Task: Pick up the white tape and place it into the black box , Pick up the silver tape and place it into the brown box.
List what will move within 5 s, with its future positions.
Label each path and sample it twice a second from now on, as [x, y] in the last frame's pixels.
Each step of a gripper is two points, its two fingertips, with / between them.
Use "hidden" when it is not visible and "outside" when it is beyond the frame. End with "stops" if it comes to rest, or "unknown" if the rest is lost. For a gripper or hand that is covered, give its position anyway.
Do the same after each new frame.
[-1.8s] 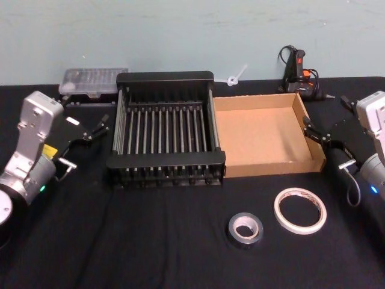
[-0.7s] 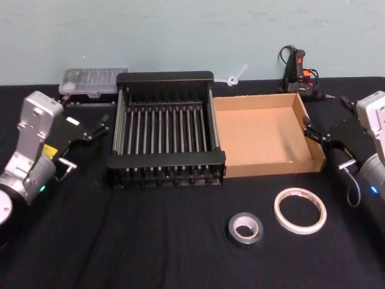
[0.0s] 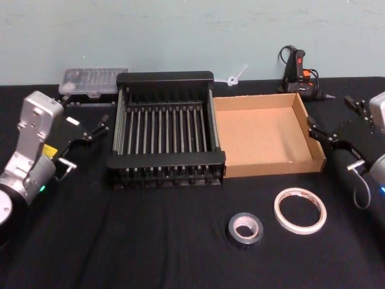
robot's right gripper: [309, 117]/[344, 99] [310, 129]/[344, 109] [310, 155]/[342, 135] [307, 183]/[337, 164] [303, 198]/[331, 180] [301, 203]/[329, 186] [301, 204]/[329, 187] [301, 204]/[329, 187] [301, 204]/[329, 187] [306, 200]/[323, 190] [314, 197]/[318, 194]

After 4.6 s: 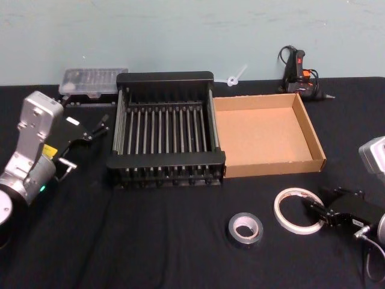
white tape roll: [300, 211] [301, 211] [301, 212] [300, 207] [288, 182] [270, 155] [242, 131] [218, 118] [199, 114] [188, 111] [187, 124]
robot's right gripper: [307, 200]/[322, 191] [315, 197]/[318, 195] [315, 197]/[318, 195] [313, 191]/[316, 189] [306, 168]/[309, 166] [282, 138]/[285, 137] [253, 113]/[256, 111] [229, 98]/[231, 96] [205, 95]/[207, 93] [199, 95]/[201, 93] [197, 96]/[202, 91]

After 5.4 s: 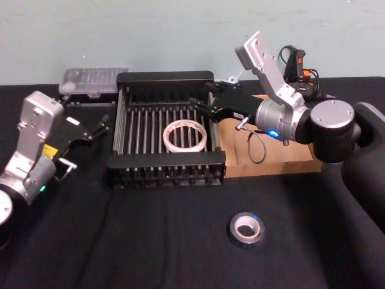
robot's right gripper: [191, 99]/[205, 87] [187, 104]/[210, 83] [192, 100]/[216, 80] [212, 107]/[237, 86] [233, 135]/[259, 113] [246, 172]/[271, 149] [246, 199]/[269, 175] [247, 216]/[270, 192] [246, 228]/[268, 203] [244, 229]/[266, 205] [242, 227]/[264, 204]

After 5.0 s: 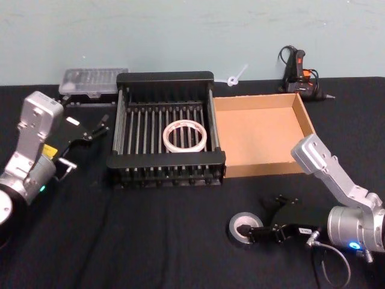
silver tape roll: [246, 230] [246, 230] [246, 230] [247, 230] [251, 228] [251, 223] [257, 195] [267, 157] [271, 135] [270, 129] [269, 134]
robot's right gripper: [242, 227]/[264, 204] [243, 227]/[264, 203] [243, 226]/[263, 204] [248, 220]/[258, 209] [253, 217]/[257, 213] [253, 217]/[257, 213] [257, 186]/[261, 182] [271, 143]/[276, 140] [278, 121]/[283, 118] [274, 119]/[278, 116] [273, 119]/[279, 116]

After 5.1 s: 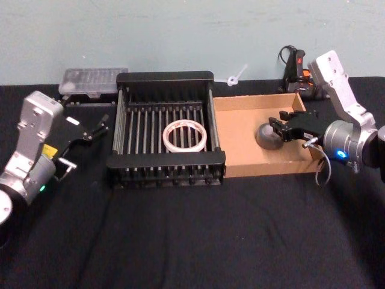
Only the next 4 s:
robot's right gripper: [271, 120]/[280, 115] [265, 123]/[286, 112] [262, 125]/[289, 111] [263, 121]/[290, 107] [268, 106]/[299, 91] [274, 104]/[307, 92] [277, 105]/[311, 94] stops

